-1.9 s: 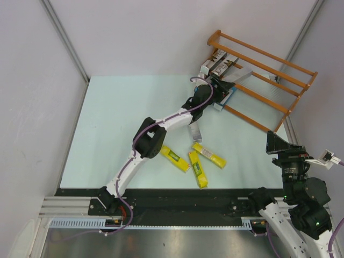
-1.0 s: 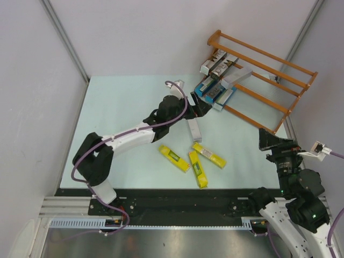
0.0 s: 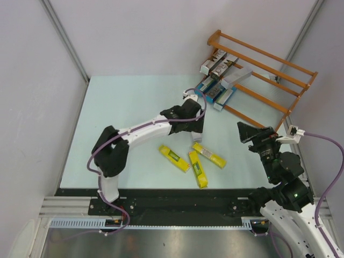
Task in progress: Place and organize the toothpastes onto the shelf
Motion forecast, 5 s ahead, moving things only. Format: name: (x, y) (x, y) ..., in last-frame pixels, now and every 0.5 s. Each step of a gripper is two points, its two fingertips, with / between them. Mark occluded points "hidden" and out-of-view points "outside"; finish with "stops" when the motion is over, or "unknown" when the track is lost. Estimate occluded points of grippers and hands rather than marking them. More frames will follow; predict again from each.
silver Protefix toothpaste box: (195, 127) (196, 126) (194, 127) (193, 123) (201, 116) (218, 121) (221, 122) (223, 125) (230, 130) (247, 134) (249, 134)
robot's left gripper: (182, 126)/(200, 128) (188, 132)/(205, 136) (193, 134)/(200, 135) (188, 130)/(195, 132) (197, 122)/(205, 125) (209, 132)/(217, 138) (212, 132)/(219, 138) (213, 132)/(222, 142) (208, 123)/(225, 138) (215, 132)/(222, 137) (229, 149)/(227, 154)
robot's right gripper: (239, 122)/(250, 129) (244, 123)/(254, 129) (245, 123)/(255, 130) (244, 123)/(254, 130) (233, 122)/(244, 128) (224, 121)/(235, 127) (222, 121)/(231, 126) (225, 123)/(228, 124) (233, 126)/(235, 127) (252, 130)/(254, 131) (254, 131)/(256, 131)

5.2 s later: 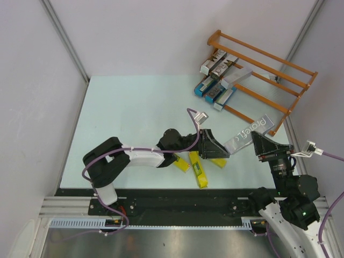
silver Protefix toothpaste box: (249, 134) (249, 134) (248, 134) (247, 134) (244, 133) (227, 126) (234, 119) (243, 110) (246, 101) (245, 92) (240, 85)
robot's left gripper: (230, 153)/(229, 155) (235, 153)/(234, 154) (236, 153)/(234, 154) (234, 148)/(233, 149) (227, 145)/(226, 145) (209, 141)/(210, 139) (221, 129)/(222, 128) (229, 120)/(232, 118) (235, 109)/(238, 107) (234, 103)/(237, 100) (232, 96)/(235, 92)
robot's right gripper: (254, 131)/(256, 131) (254, 131)/(256, 131) (254, 130)/(256, 131) (254, 131)/(256, 131) (253, 129)/(259, 132) (255, 128)/(263, 133) (256, 128)/(264, 133) (260, 129)/(268, 134) (261, 129)/(270, 135) (263, 129)/(272, 136) (265, 129)/(274, 136)

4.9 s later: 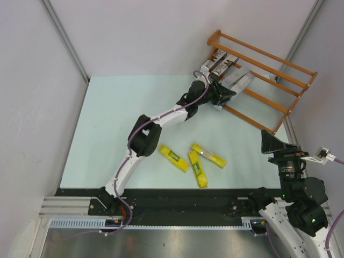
silver Protefix toothpaste box: (240, 86) (239, 83) (239, 80) stops
robot's left gripper: (232, 97)/(235, 93) (232, 94)/(235, 89) (232, 91)/(235, 87) (232, 94)/(237, 85) (232, 94)/(236, 88) (234, 91)/(237, 86) (235, 89)/(238, 84) (234, 93)/(240, 82) (230, 99)/(238, 89) (212, 117)/(223, 113) (166, 137)/(182, 138)
robot's right gripper: (264, 129)/(273, 136) (266, 130)/(275, 136) (265, 130)/(275, 137) (266, 130)/(275, 137) (267, 130)/(276, 137) (266, 130)/(275, 137) (266, 130)/(275, 137) (266, 130)/(275, 137) (266, 130)/(275, 137) (266, 130)/(275, 137) (242, 124)/(253, 130)

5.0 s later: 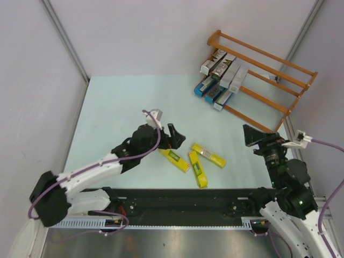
yellow toothpaste box: (175, 158) (175, 158) (175, 158) (175, 158) (175, 158) (176, 156) (181, 148) (191, 137) (197, 136) (201, 135) (205, 121)
robot's left gripper: (169, 136)/(185, 137) (150, 156)/(166, 156) (151, 156)/(167, 155) (146, 160)/(158, 155) (144, 157)/(155, 151) (144, 155)/(154, 149) (145, 154)/(155, 149) (172, 155)/(181, 156) (196, 145)/(203, 148) (201, 147)/(204, 148) (200, 147)/(203, 148)
robot's right gripper: (245, 125)/(256, 131) (200, 129)/(213, 131) (187, 139)/(202, 137) (167, 154)/(181, 145) (168, 157)/(178, 150) (172, 155)/(176, 152) (176, 143)/(181, 141) (188, 133)/(194, 133) (196, 130)/(202, 131) (197, 131)/(205, 131) (202, 125)/(220, 127)

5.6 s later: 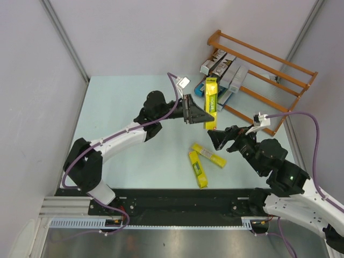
yellow toothpaste box: (211, 103) (214, 108) (215, 114) (214, 111) (213, 109) (214, 109) (217, 109) (221, 110) (224, 111) (235, 110) (246, 109)
robot's left gripper: (213, 118)/(214, 118) (216, 121)/(215, 122) (215, 132)/(215, 133) (217, 125)/(216, 127) (216, 123)/(215, 124) (214, 120)/(213, 124) (185, 113)/(201, 121) (165, 119)/(184, 126) (168, 124)/(186, 131) (172, 124)/(190, 132) (178, 123)/(195, 131)
robot's right gripper: (209, 130)/(226, 128) (218, 131)/(231, 128) (214, 131)/(225, 127) (211, 130)/(220, 127) (209, 129)/(212, 126) (211, 129)/(213, 127) (215, 127)/(218, 126) (214, 129)/(216, 130) (219, 126)/(221, 127) (231, 123)/(233, 125) (240, 119)/(241, 122)

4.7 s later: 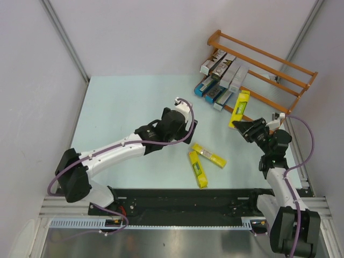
yellow toothpaste box: (239, 109) (246, 109) (246, 104) (246, 100) (248, 94) (248, 89) (247, 90) (247, 90) (248, 89) (249, 88) (249, 86)
robot's left gripper: (173, 124)/(191, 132) (179, 123)/(197, 132) (188, 121)/(204, 130) (203, 119)/(213, 125) (210, 118)/(219, 124) (225, 112)/(229, 114) (235, 111)/(235, 111) (243, 101)/(243, 101) (244, 102)/(244, 102) (246, 100)/(246, 100) (245, 96)/(245, 96)
robot's right gripper: (234, 121)/(235, 124) (240, 119)/(241, 122) (242, 111)/(243, 114) (243, 107)/(243, 110) (245, 101)/(244, 104) (246, 95)/(245, 98) (246, 94)/(244, 98) (246, 93)/(244, 99) (247, 93)/(245, 99) (248, 92)/(245, 99) (249, 91)/(247, 98)

